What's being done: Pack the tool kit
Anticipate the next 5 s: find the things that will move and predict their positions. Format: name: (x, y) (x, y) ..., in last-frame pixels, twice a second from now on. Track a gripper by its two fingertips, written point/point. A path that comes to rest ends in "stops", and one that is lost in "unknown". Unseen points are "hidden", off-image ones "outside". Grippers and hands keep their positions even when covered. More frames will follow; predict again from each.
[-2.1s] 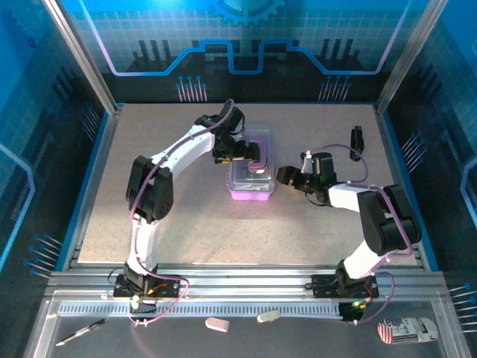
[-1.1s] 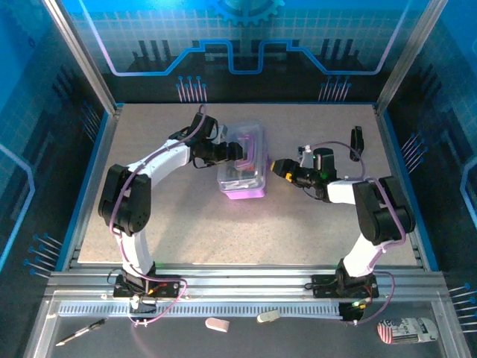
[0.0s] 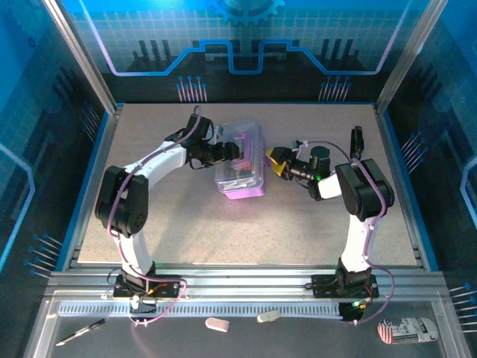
robot's right gripper: (267, 153)/(270, 163) (268, 147)/(270, 155) (263, 147)/(265, 154) (261, 152)/(265, 158) (265, 150)/(269, 158) (263, 154)/(266, 162) (261, 153)/(262, 161) (266, 151)/(267, 158) (265, 156)/(267, 161) (264, 155)/(267, 161) (261, 153)/(262, 161)

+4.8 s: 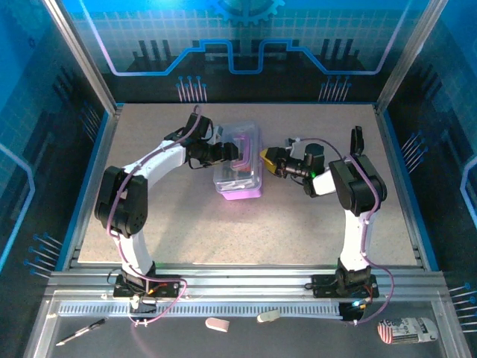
robot's left gripper: (221, 162)/(237, 158) (221, 162)/(236, 158) (221, 162)/(236, 158) (221, 162)/(236, 158) (222, 162)/(236, 158) (222, 162)/(237, 158) (220, 159)/(235, 155) (219, 155)/(234, 151) (219, 153)/(234, 148) (210, 162)/(231, 155) (206, 164)/(227, 156)
robot's right gripper: (261, 154)/(263, 162) (261, 152)/(263, 160) (263, 152)/(265, 158) (262, 154)/(265, 159) (264, 156)/(268, 160) (262, 155)/(266, 158) (259, 153)/(261, 155) (256, 152)/(258, 154) (259, 154)/(260, 156) (272, 159)/(274, 161) (268, 155)/(271, 157)

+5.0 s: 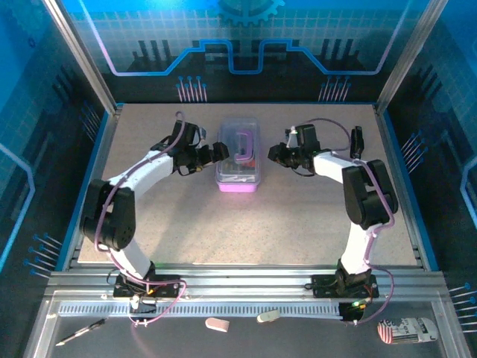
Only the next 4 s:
robot's left gripper: (206, 164)/(226, 156) (215, 165)/(234, 156) (178, 152)/(203, 145) (153, 180)/(180, 177) (144, 168)/(170, 164) (148, 167)/(174, 164) stops
robot's right gripper: (268, 155)/(271, 157) (263, 159)/(266, 160) (277, 146)/(298, 147) (282, 178)/(307, 165) (287, 171)/(313, 159) (291, 182)/(315, 169) (303, 180)/(329, 173) (313, 163)/(339, 162) (311, 166)/(337, 163)

